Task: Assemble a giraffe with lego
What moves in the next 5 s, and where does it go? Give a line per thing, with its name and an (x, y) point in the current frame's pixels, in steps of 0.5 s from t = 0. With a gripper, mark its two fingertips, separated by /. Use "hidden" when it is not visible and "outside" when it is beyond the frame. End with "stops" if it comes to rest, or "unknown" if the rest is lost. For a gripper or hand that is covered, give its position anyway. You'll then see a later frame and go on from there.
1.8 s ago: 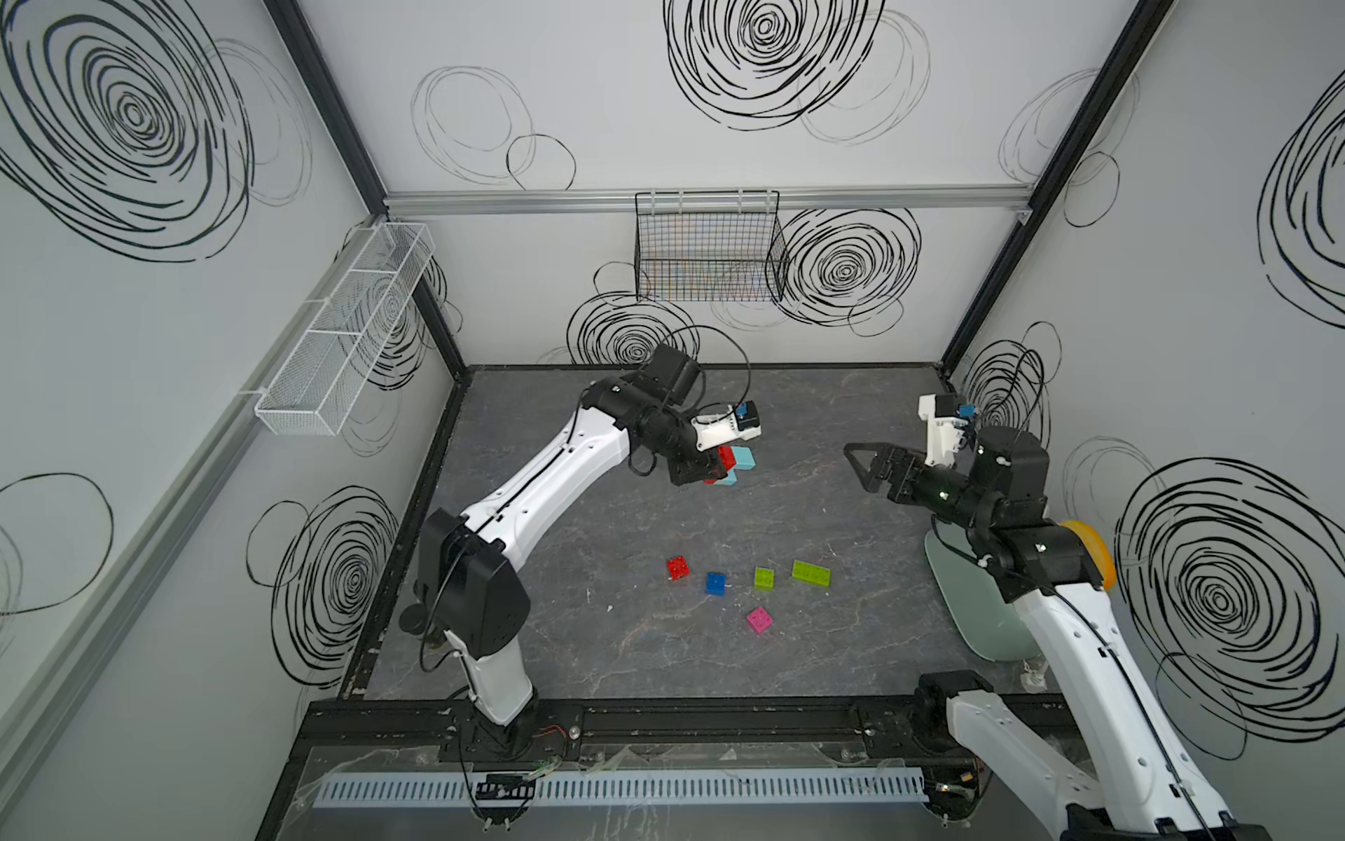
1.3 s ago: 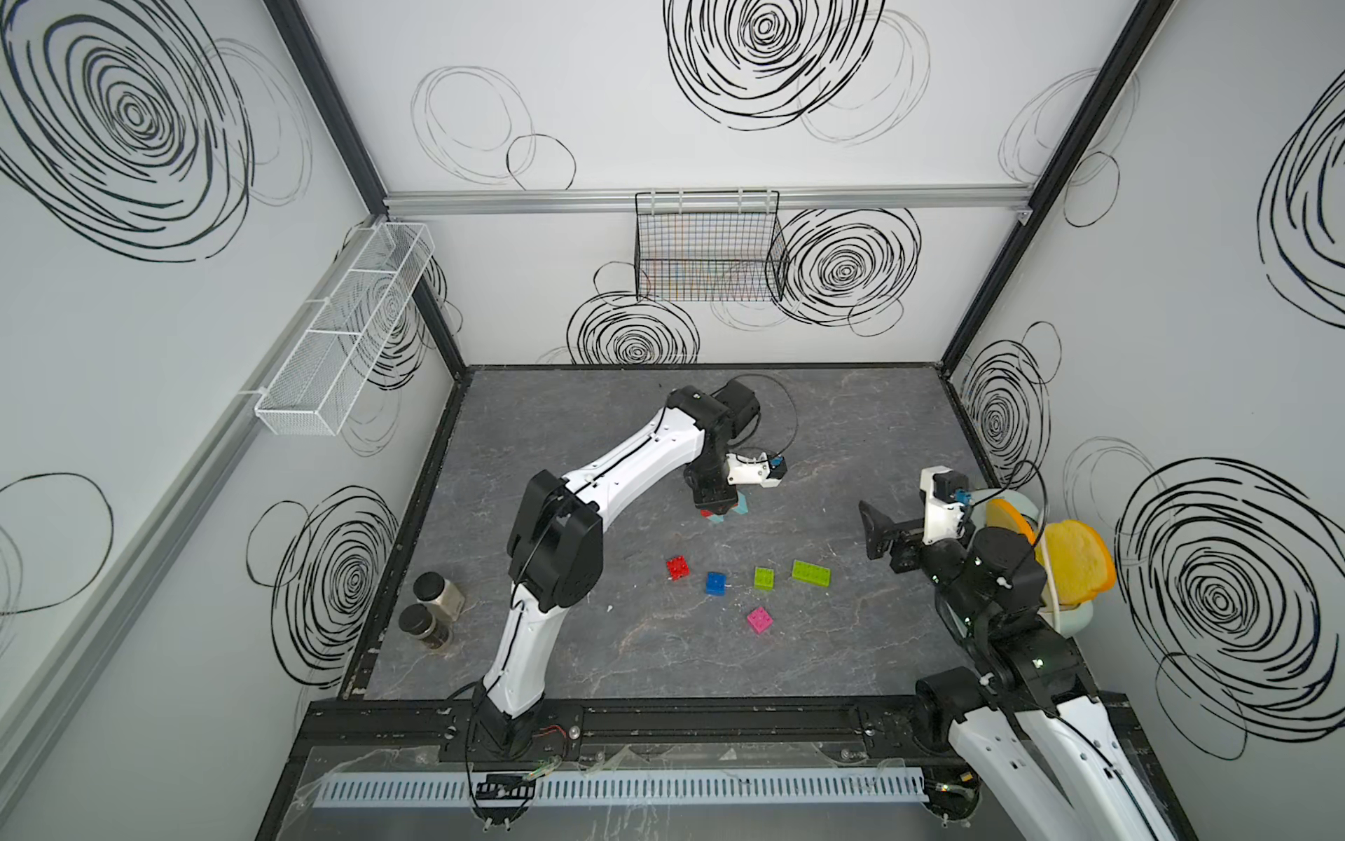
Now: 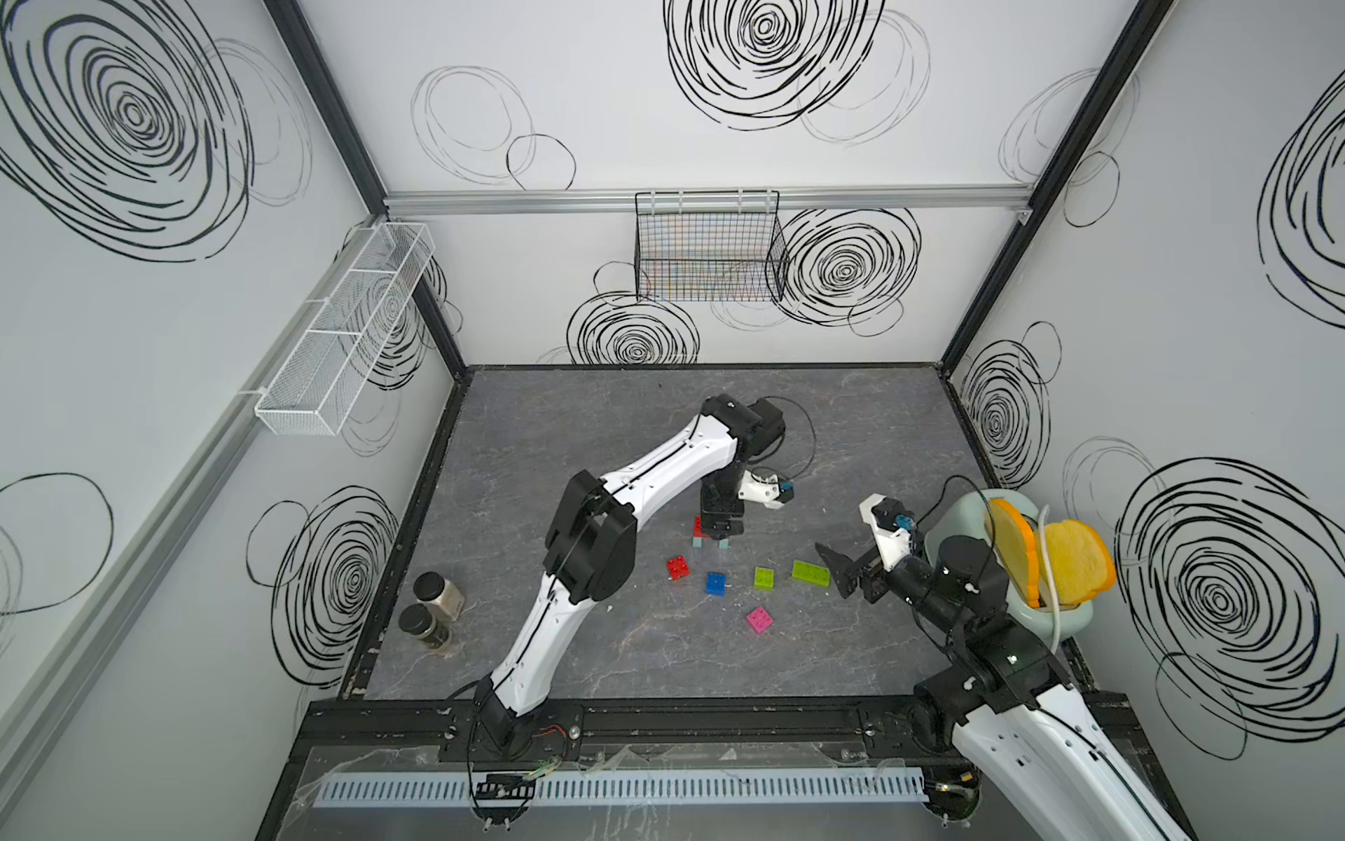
small lime green brick: (763, 578) (763, 578) (763, 578) hidden hidden hidden hidden hidden (744, 529) (723, 515) (719, 519)
robot's left gripper: (716, 490)/(719, 536) (639, 452)/(662, 500) (630, 493)/(656, 537) stops
robot's right gripper: (815, 546)/(858, 511) (786, 588)/(809, 534) (771, 580)/(783, 539) (766, 590)/(774, 555) (757, 588)/(761, 560) (759, 588)/(763, 563) (762, 590)/(765, 570) (763, 588)/(765, 572) (742, 535)/(744, 519) (725, 525)/(725, 509) (721, 529)/(720, 513)

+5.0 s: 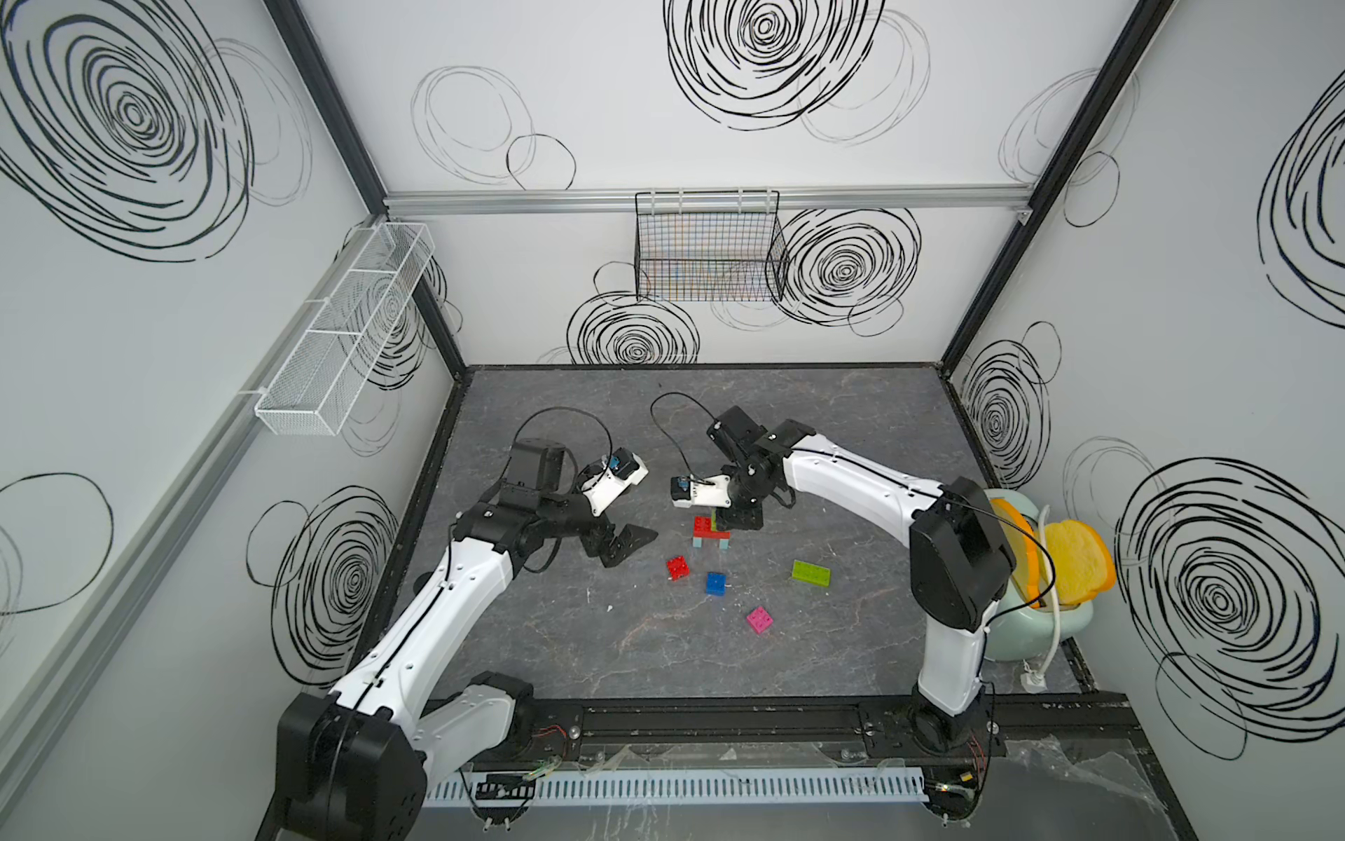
robot's right gripper: (721, 528)/(720, 513) (725, 528)/(725, 513) (719, 525)/(719, 510) (720, 530)/(721, 516) (723, 534)/(731, 496) (731, 553)/(741, 501) (727, 592)/(734, 546) (715, 599)/(720, 564) (714, 596)/(717, 575) stops

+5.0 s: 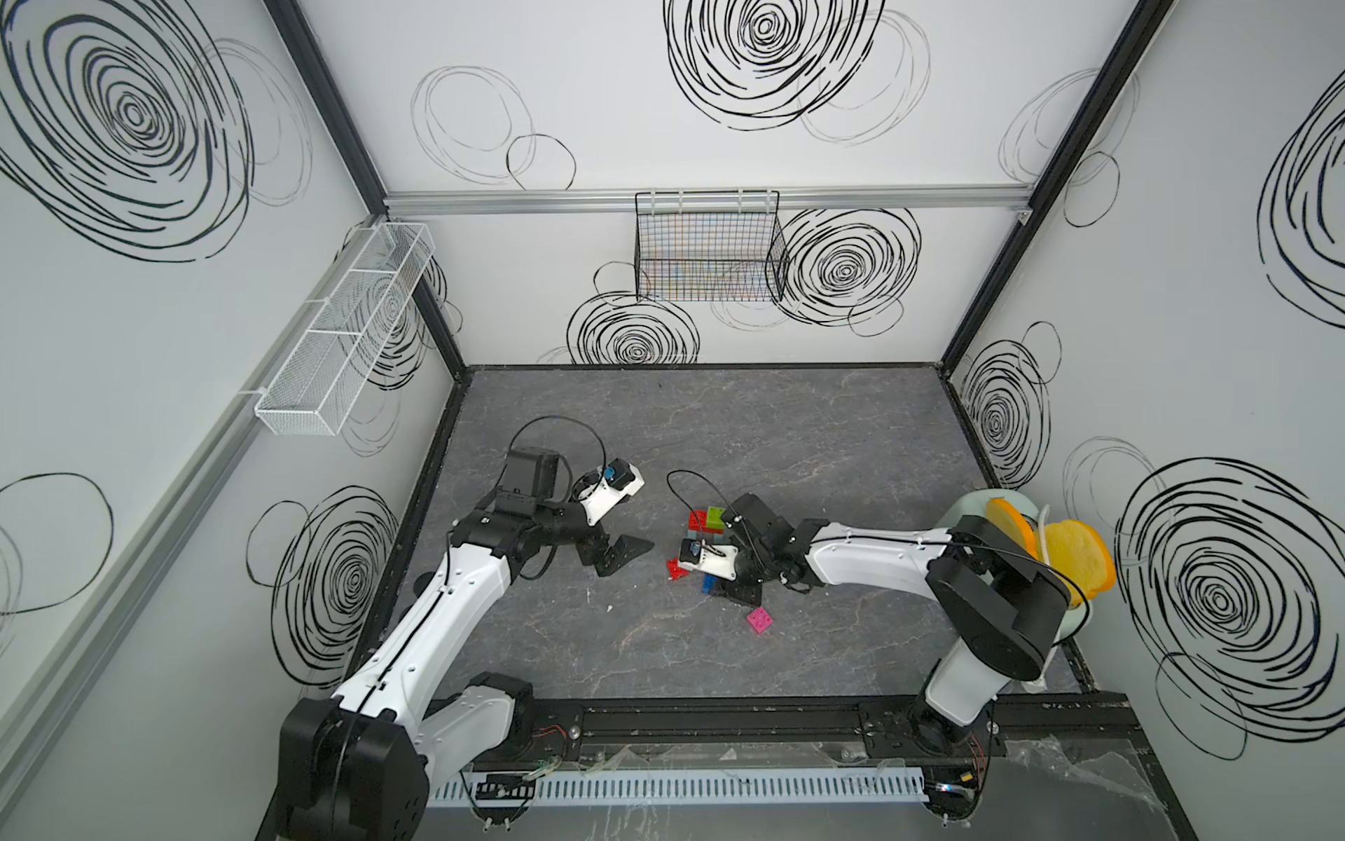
blue brick: (712, 582) (711, 546) (717, 502) stops
robot's right gripper: (711, 594)/(713, 577) (709, 562)/(711, 545) (715, 513)/(718, 497) (716, 513)/(718, 497) (720, 519)/(722, 503) (715, 515)/(718, 500) (715, 516)/(717, 501) (718, 520)/(720, 504) (717, 520)/(719, 505) (713, 519)/(715, 501) (723, 527)/(734, 486)

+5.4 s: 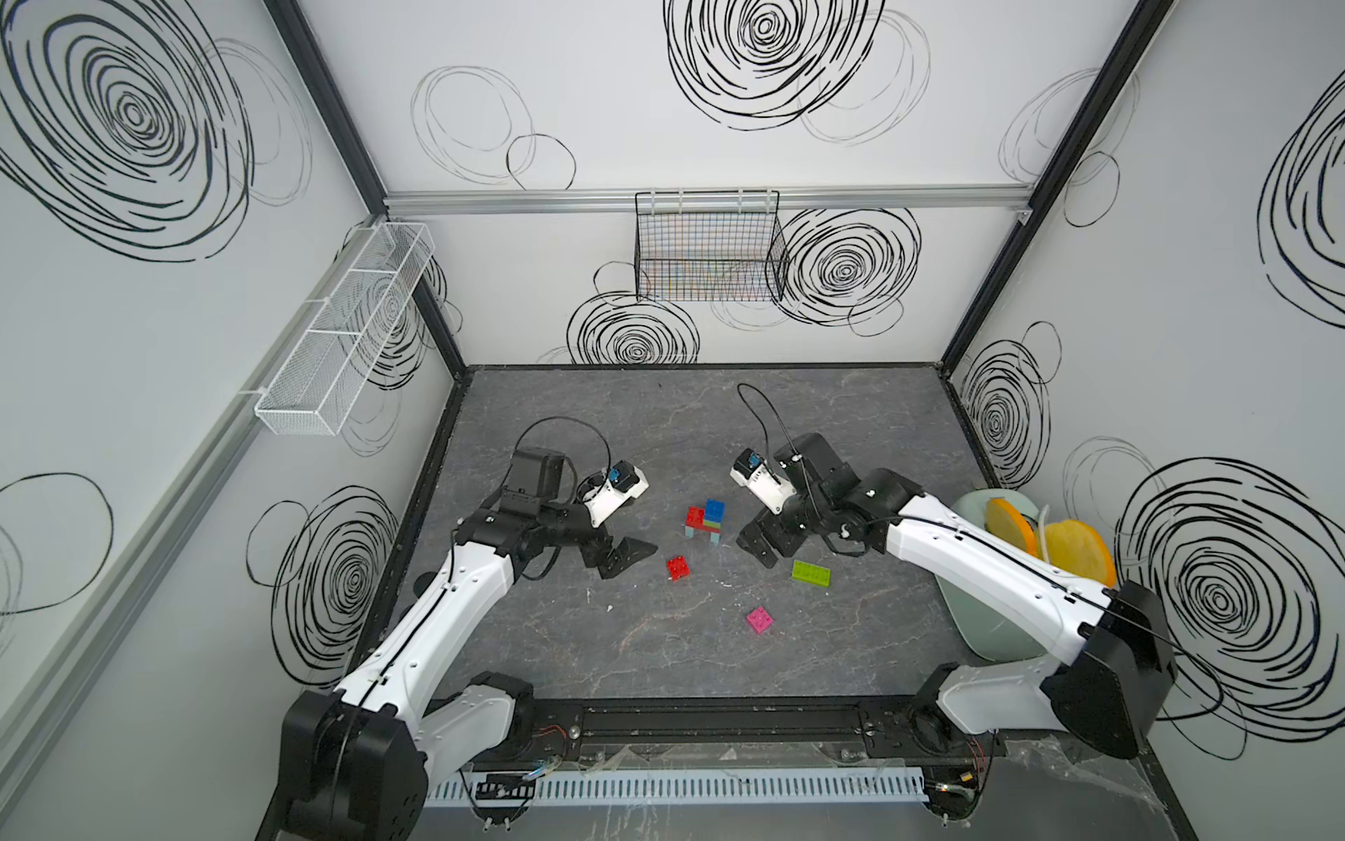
robot's right gripper: (740, 543)/(775, 505) (743, 614)/(786, 587) (753, 628)/(789, 609) (753, 631)/(777, 615) (751, 628)/(769, 615) (751, 625)/(765, 615) (747, 599)/(761, 589) (747, 510)/(759, 498) (716, 490)/(721, 474) (713, 511)/(717, 496) (715, 511)/(718, 496)

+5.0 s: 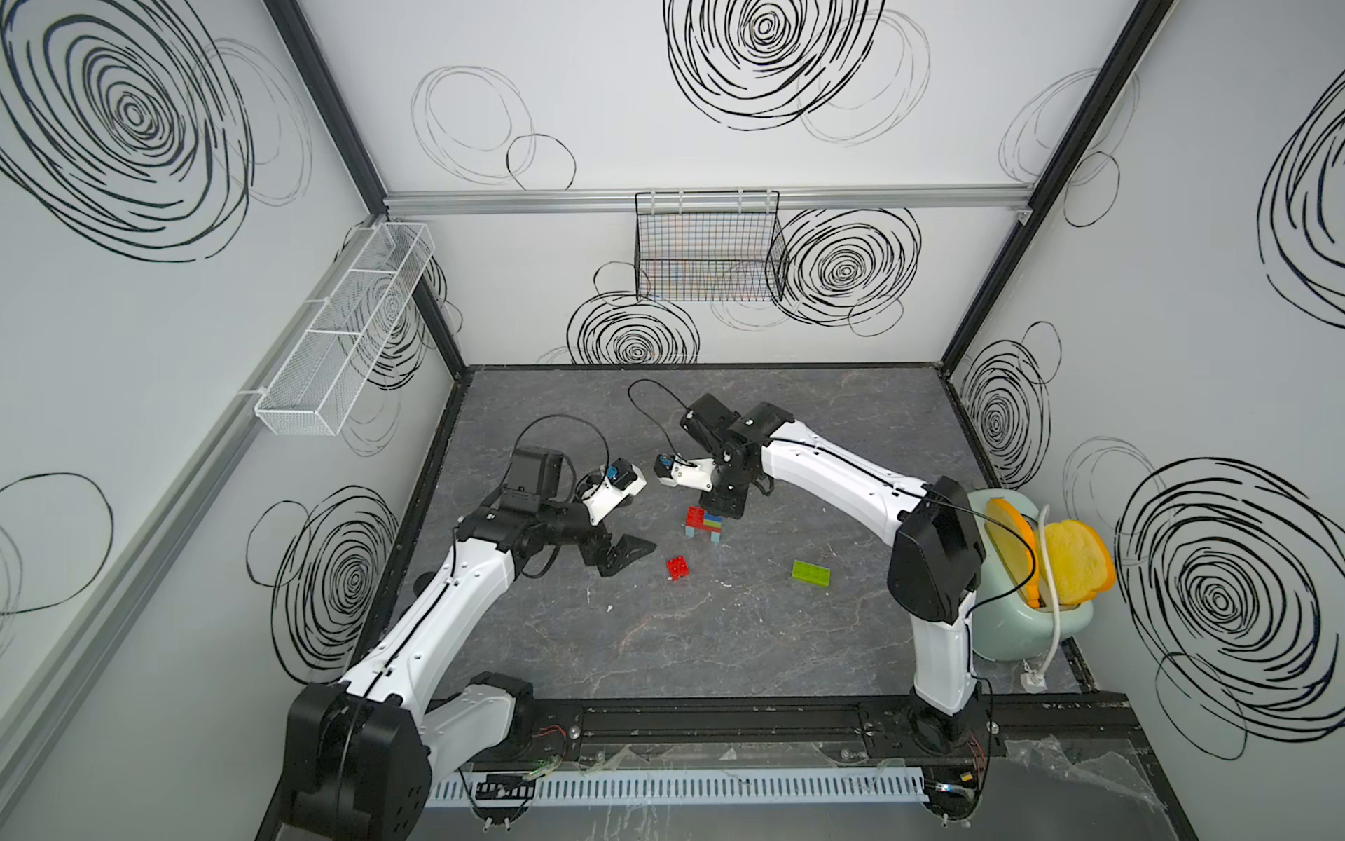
long lime green brick: (811, 572) (811, 572) (811, 572) (811, 572) (811, 572) (811, 572) (810, 571) (807, 569) (803, 567) (798, 547) (790, 479)
robot's left gripper: (634, 501)/(654, 546) (634, 501)/(654, 546) (635, 501)/(655, 547) (636, 501)/(657, 549) (722, 491)/(725, 550) (791, 539)/(783, 590) (818, 551)/(811, 593) (821, 554)/(816, 582) (812, 558)/(809, 574) (803, 542)/(800, 558) (790, 473)/(788, 491)
robot's right gripper: (715, 511)/(718, 496) (712, 510)/(715, 495) (709, 513)/(716, 489) (734, 484)/(759, 432) (837, 463)/(893, 436) (873, 500)/(936, 488) (901, 506)/(968, 497) (902, 506)/(969, 497) (901, 506)/(967, 496) (896, 479)/(961, 475) (859, 456)/(904, 459)

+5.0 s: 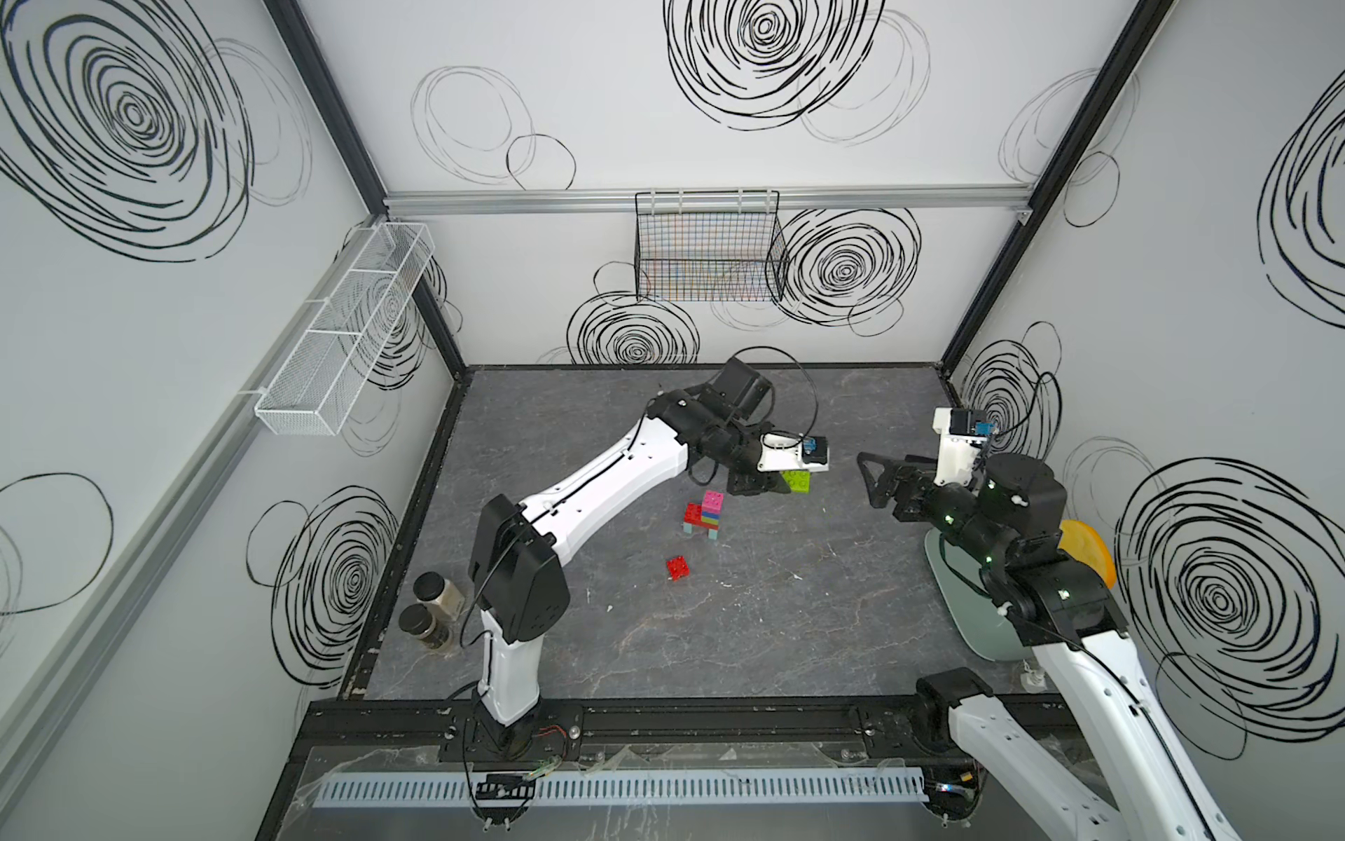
long lime green brick: (790, 479) (719, 479) (721, 492) (727, 492) stops
robot's left gripper: (790, 473)/(788, 491) (719, 472)/(717, 489) (725, 485)/(722, 502) (730, 486)/(727, 502) (732, 485)/(729, 501) (704, 428)/(710, 479) (672, 445)/(703, 474) (680, 456)/(715, 479) (685, 465)/(720, 487) stops
robot's right gripper: (859, 456)/(904, 459) (803, 482)/(817, 493) (752, 489)/(759, 500) (742, 488)/(746, 497) (733, 497)/(734, 500) stops

